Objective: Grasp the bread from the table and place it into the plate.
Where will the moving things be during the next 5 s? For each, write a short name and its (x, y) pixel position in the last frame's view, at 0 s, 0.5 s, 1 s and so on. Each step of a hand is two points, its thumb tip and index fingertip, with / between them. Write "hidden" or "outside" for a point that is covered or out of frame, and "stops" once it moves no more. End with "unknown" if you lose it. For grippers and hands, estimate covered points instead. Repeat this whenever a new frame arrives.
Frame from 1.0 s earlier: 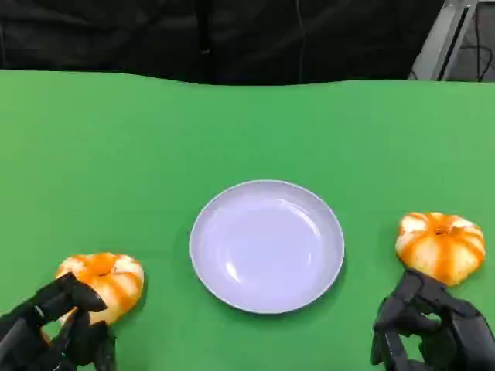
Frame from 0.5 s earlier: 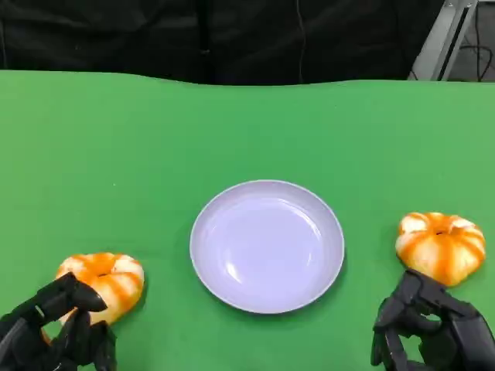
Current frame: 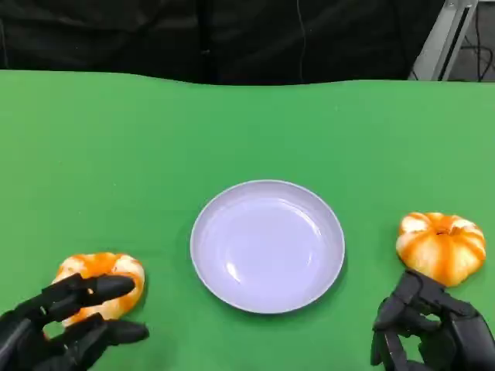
orange-striped round bread: (101, 290) (101, 290) (101, 290) (101, 290) (102, 288) (103, 284) (104, 277) (130, 234) (203, 207) (250, 213) (261, 249)
left black robot hand: (145, 332)/(131, 284) (120, 335)/(125, 245) (95, 332)/(114, 244) (93, 339)/(109, 266) (98, 332)/(112, 263) (100, 324)/(112, 260) (106, 314)/(110, 258) (129, 273)/(133, 218) (203, 245)/(207, 191) (248, 249)/(255, 197) (254, 280)/(273, 227)

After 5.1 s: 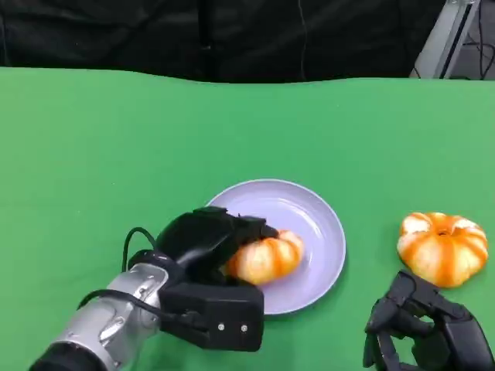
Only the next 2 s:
left black robot hand: (254, 288)/(276, 233) (253, 281)/(271, 205) (246, 264)/(256, 197) (172, 288)/(182, 266) (115, 324)/(130, 319)

